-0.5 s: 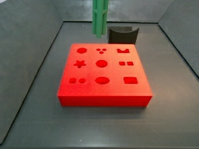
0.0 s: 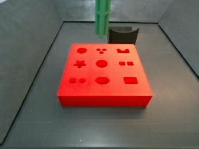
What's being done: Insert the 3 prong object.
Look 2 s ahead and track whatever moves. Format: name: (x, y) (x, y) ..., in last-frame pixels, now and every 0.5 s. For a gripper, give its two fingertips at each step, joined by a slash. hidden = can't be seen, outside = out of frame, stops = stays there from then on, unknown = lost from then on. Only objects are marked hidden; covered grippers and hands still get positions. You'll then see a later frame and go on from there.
green three-prong peg: (103, 6) (105, 12) (104, 17) (104, 23) (103, 25)
robot gripper: outside outside (95, 3)/(114, 3) (96, 12)/(114, 12) (95, 14)/(112, 15)

